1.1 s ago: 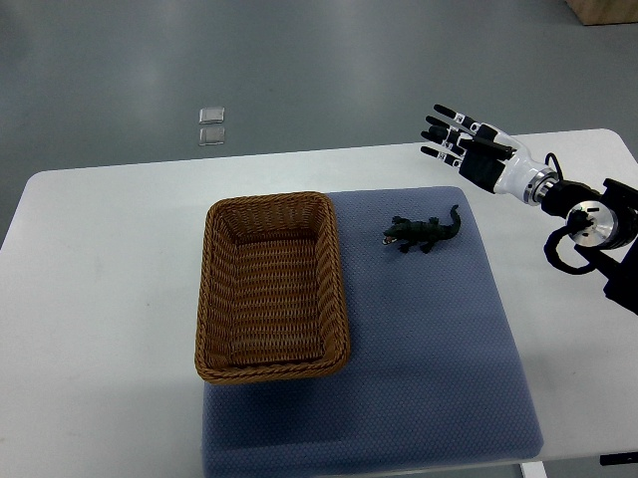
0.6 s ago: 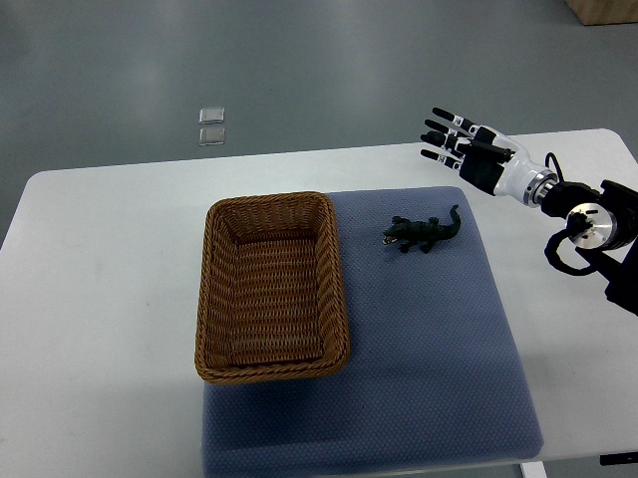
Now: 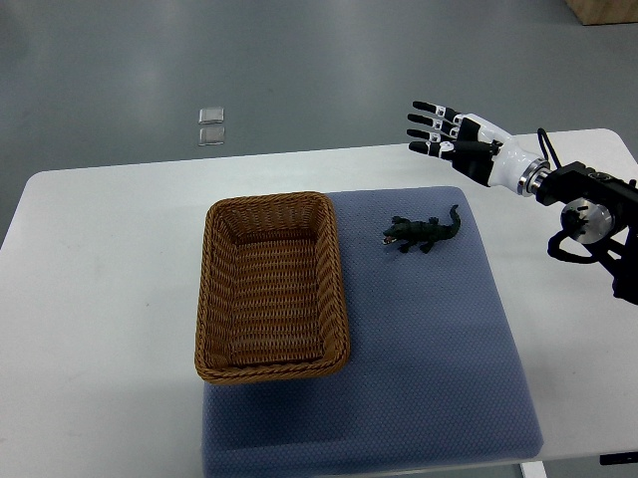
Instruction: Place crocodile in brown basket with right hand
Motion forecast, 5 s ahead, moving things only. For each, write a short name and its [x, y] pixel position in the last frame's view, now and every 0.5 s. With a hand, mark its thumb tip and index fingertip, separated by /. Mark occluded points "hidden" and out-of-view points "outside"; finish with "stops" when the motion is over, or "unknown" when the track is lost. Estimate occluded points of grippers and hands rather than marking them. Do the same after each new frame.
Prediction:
dark green toy crocodile: [424, 231] [424, 231] [424, 231] [424, 231] [424, 232] [428, 235] [424, 236] [402, 216] [379, 196] [323, 203] [277, 244]
black and white robot hand: [442, 153]/[414, 104] [427, 195]/[386, 145] [423, 236]/[369, 188] [425, 250]/[371, 210] [425, 253]/[374, 218] [432, 251]/[392, 235] [429, 253]/[393, 236] [410, 232]/[370, 214] [390, 211]/[347, 192] [337, 217]/[290, 200] [292, 254]/[241, 244]

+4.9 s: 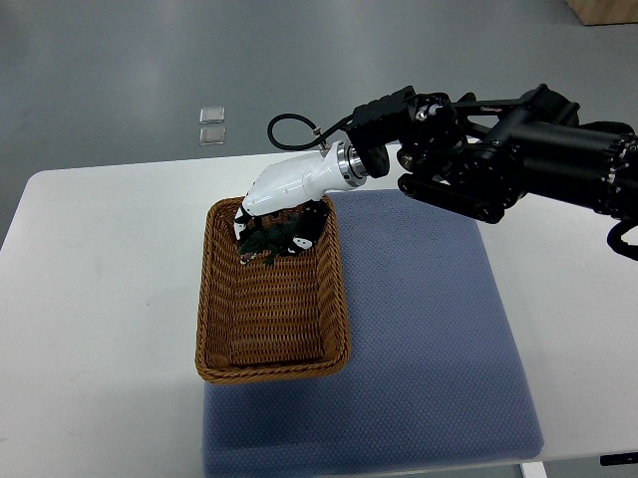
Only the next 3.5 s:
dark green toy crocodile: [275, 239] [283, 261] [282, 264] [274, 265] [266, 266] stops
black and white robot hand: [290, 250]/[239, 239] [298, 271]/[248, 262] [297, 275]/[247, 265] [305, 243]/[261, 208] [313, 210]/[275, 151] [365, 175]/[350, 124] [441, 149]/[415, 118] [448, 157]/[423, 127]

